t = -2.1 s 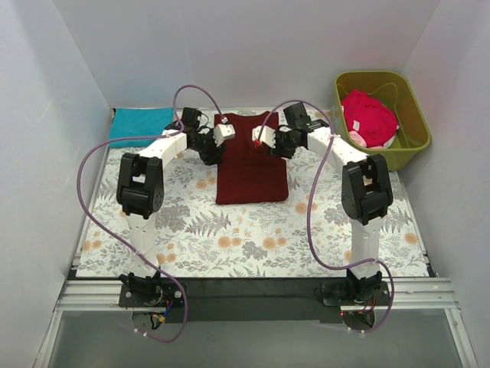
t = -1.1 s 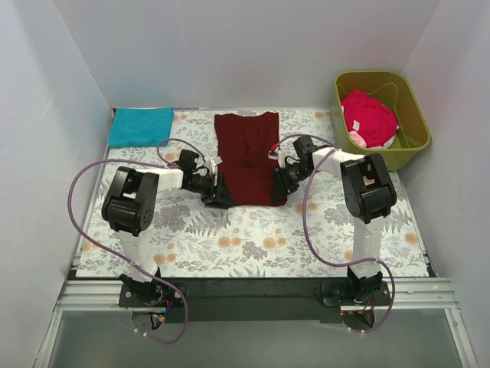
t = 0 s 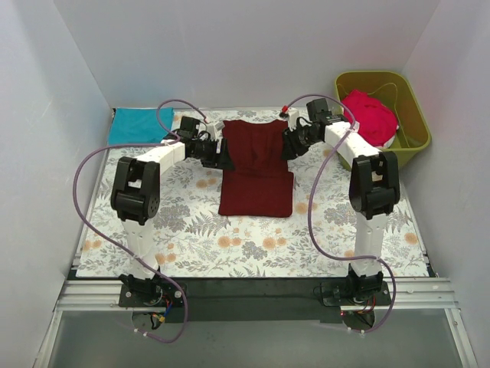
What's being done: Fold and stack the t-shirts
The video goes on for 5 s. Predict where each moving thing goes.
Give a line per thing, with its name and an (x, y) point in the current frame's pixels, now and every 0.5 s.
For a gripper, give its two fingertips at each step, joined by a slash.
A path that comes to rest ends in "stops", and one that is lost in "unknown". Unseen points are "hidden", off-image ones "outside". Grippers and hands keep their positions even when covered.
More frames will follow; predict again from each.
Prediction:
robot's left gripper: (225, 168)/(235, 169) (226, 167)/(237, 169) (227, 168)/(238, 170) (227, 168)/(238, 170) (227, 168)/(238, 170) (228, 168)/(236, 170) (229, 170)/(231, 170) (228, 163)/(229, 164) (221, 167)/(228, 168) (213, 158)/(223, 164) (221, 214)/(223, 228)
robot's right gripper: (280, 159)/(285, 156) (277, 163)/(283, 159) (273, 172)/(281, 166) (273, 176)/(279, 171) (272, 177)/(273, 176) (270, 174)/(270, 174) (269, 174)/(269, 174) (266, 167)/(266, 167) (266, 168)/(266, 168) (266, 154)/(275, 138) (281, 216)/(282, 206)

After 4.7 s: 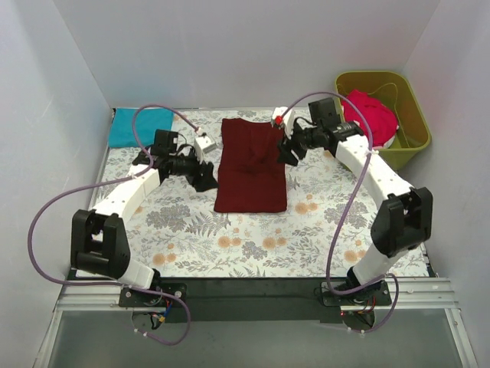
dark red t-shirt: (252, 166) (252, 166) (252, 166) (252, 166) (252, 156) (253, 185) (253, 200) (252, 204) (252, 214) (251, 225) (251, 225)
robot's left gripper: (213, 174)/(220, 186) (223, 211)/(224, 226) (222, 208)/(223, 223) (222, 210)/(222, 212) (227, 184)/(227, 185) (219, 200)/(220, 202) (218, 182)/(219, 183) (219, 191)/(219, 192) (215, 198)/(220, 210) (245, 197)/(250, 210) (250, 201)/(254, 209)
robot's right gripper: (276, 162)/(281, 148) (282, 216)/(282, 205) (278, 216)/(278, 206) (280, 210)/(280, 210) (284, 172)/(284, 172) (293, 204)/(293, 204) (286, 184)/(286, 184) (279, 190)/(279, 190) (283, 211)/(284, 203) (269, 185)/(269, 185) (264, 185)/(264, 185)

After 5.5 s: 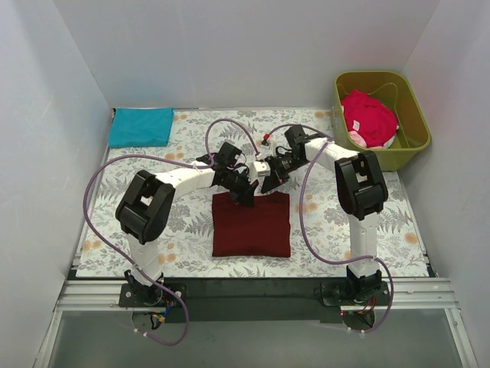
dark red t-shirt: (251, 225) (251, 225) (251, 223) (252, 221) (252, 219) (253, 218) (253, 218) (253, 218) (253, 218) (252, 216) (250, 210)
robot's left gripper: (254, 204)/(255, 206) (257, 200)/(257, 201) (256, 191)/(257, 192) (257, 182)/(257, 184) (252, 186)/(252, 189) (231, 169)/(236, 177) (227, 182)/(235, 185) (223, 186)/(234, 187) (228, 188)/(233, 188) (221, 182)/(223, 182) (214, 180)/(215, 180)
robot's right gripper: (261, 192)/(261, 192) (253, 206)/(253, 206) (253, 210)/(253, 210) (254, 211)/(254, 211) (256, 210)/(256, 210) (261, 196)/(264, 194) (278, 166)/(286, 159) (282, 194)/(290, 187) (282, 201)/(286, 197) (288, 194)/(288, 194) (290, 186)/(290, 186)

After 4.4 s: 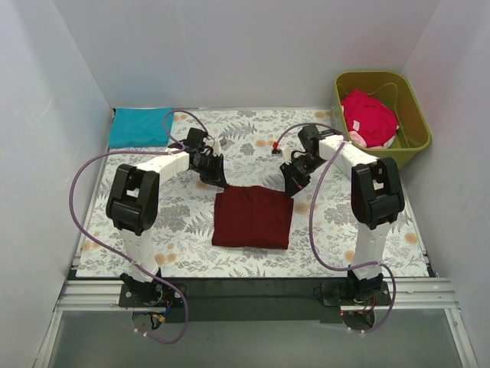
dark red t-shirt: (253, 217) (251, 212) (248, 206) (247, 203) (248, 204) (250, 199) (250, 197) stops
robot's left gripper: (226, 186)/(227, 186) (215, 179)/(217, 179) (213, 180)/(214, 180) (209, 165)/(225, 166) (223, 231)/(236, 221) (225, 211)/(236, 205) (236, 196)/(246, 187) (232, 180)/(240, 169) (229, 172)/(238, 160) (215, 159)/(225, 150) (194, 169)/(205, 157)
robot's right gripper: (286, 197)/(286, 197) (292, 190)/(292, 190) (286, 183)/(287, 183) (277, 171)/(286, 162) (264, 227)/(271, 227) (264, 203)/(270, 198) (264, 182)/(272, 181) (264, 167)/(272, 166) (262, 164)/(271, 164) (251, 164)/(259, 161) (240, 217)/(246, 219)

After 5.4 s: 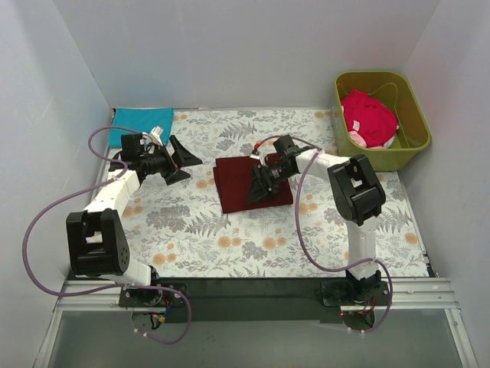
dark red t-shirt: (253, 182) (253, 182) (253, 182) (253, 182) (253, 182) (254, 182) (255, 181) (252, 180) (250, 179) (247, 178) (233, 172)
robot's left gripper: (190, 175)/(202, 161) (175, 176)/(190, 160) (171, 176)/(186, 159) (171, 180)/(186, 163) (172, 181)/(187, 164) (177, 192)/(190, 173) (190, 195)/(197, 173) (206, 189)/(215, 167) (221, 180)/(228, 164) (226, 174)/(227, 171) (210, 165)/(212, 164)
robot's right gripper: (245, 202)/(253, 202) (218, 183)/(224, 175) (221, 195)/(229, 186) (217, 200)/(226, 188) (220, 207)/(228, 197) (226, 198)/(227, 197) (227, 197)/(227, 197) (224, 186)/(224, 186) (218, 180)/(218, 180) (217, 180)/(217, 180) (229, 174)/(246, 160)

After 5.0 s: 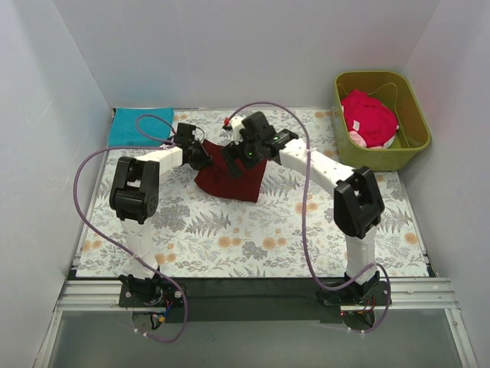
dark red t-shirt: (232, 172) (203, 148) (187, 131) (181, 121) (170, 107) (172, 107) (171, 107) (157, 110) (155, 115) (152, 116) (147, 121)
robot's left gripper: (210, 165)/(212, 164) (185, 135)/(187, 135) (171, 114)/(173, 114) (169, 105)/(171, 105) (165, 91)/(167, 91) (164, 87)/(166, 87) (162, 91)/(164, 91) (144, 92)/(146, 93) (137, 98)/(139, 98) (131, 99)/(133, 99) (108, 93)/(131, 98)
robot's right gripper: (229, 174)/(246, 160) (257, 170)/(275, 157) (260, 176)/(278, 163) (262, 178)/(280, 165) (263, 178)/(281, 165) (263, 179)/(282, 166) (263, 179)/(282, 166) (263, 181)/(281, 168) stops

